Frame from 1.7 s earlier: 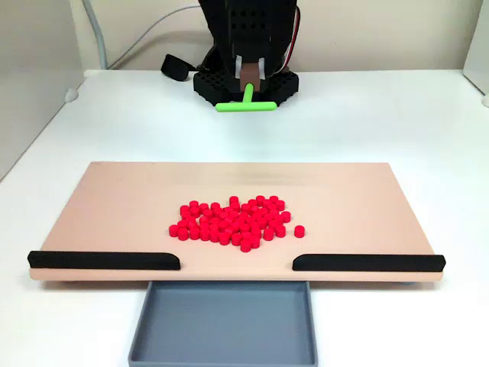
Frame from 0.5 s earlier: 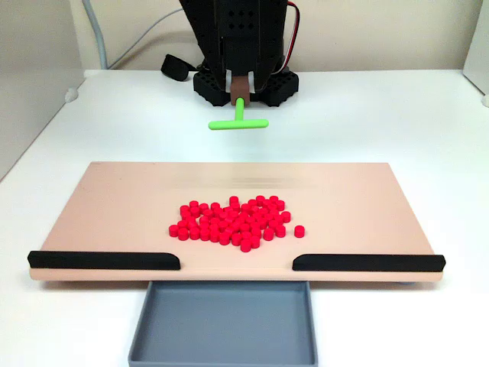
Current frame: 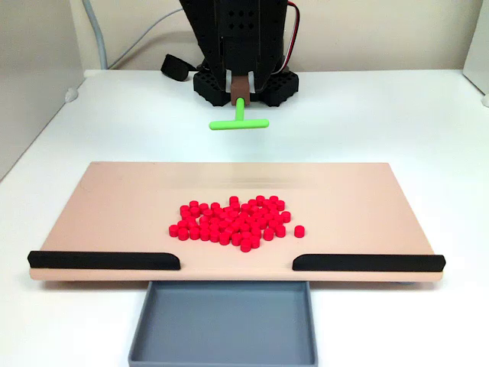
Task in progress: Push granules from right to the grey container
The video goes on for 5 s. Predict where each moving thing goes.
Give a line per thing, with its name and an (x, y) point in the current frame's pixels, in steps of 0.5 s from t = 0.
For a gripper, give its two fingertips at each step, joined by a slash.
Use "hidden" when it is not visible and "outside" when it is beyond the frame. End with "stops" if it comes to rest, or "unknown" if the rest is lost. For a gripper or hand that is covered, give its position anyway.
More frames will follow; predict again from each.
green T-shaped pusher with brown handle: (240, 106) (229, 107) (218, 107) (207, 108) (194, 110) (176, 102) (130, 135) (102, 165) (110, 178) (114, 188) (117, 200)
gripper: (228, 84)/(240, 85) (228, 84)/(240, 85) (217, 86)/(229, 86) (186, 86)/(197, 85) (165, 89)/(175, 87) (142, 87)/(151, 84) (95, 112)/(105, 108) (65, 146)/(75, 141) (71, 167)/(81, 161) (74, 187)/(82, 180) (79, 195)/(87, 188)

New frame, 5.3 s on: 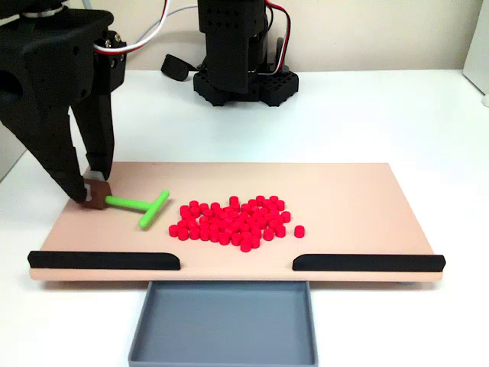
green T-shaped pusher with brown handle: (122, 202) (121, 202) (121, 209) (128, 211) (136, 210) (144, 211) (144, 214) (148, 215) (154, 214) (158, 215) (159, 216)
gripper: (83, 198)/(91, 191) (83, 198)/(90, 191) (83, 207)/(90, 200) (91, 209)/(98, 202) (100, 210)/(106, 202) (108, 212)/(115, 204) (110, 212)/(117, 205) (110, 212)/(118, 205) (119, 210)/(126, 203) (124, 211)/(132, 204) (124, 211)/(132, 204)

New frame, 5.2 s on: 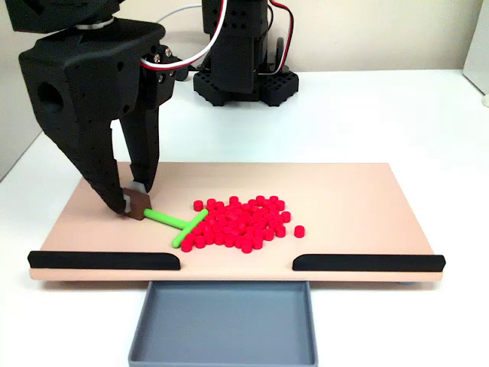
green T-shaped pusher with brown handle: (159, 216) (162, 218) (167, 220) (167, 220) (168, 220) (173, 221) (170, 216) (172, 182) (198, 137) (221, 123) (239, 112)
gripper: (125, 211)/(133, 204) (128, 212)/(136, 205) (133, 212)/(141, 206) (134, 212)/(143, 206) (133, 212)/(143, 206) (140, 213)/(149, 207) (142, 214)/(151, 207) (114, 177)/(124, 172) (182, 108)/(194, 107) (220, 89)/(232, 89) (229, 98)/(241, 98)

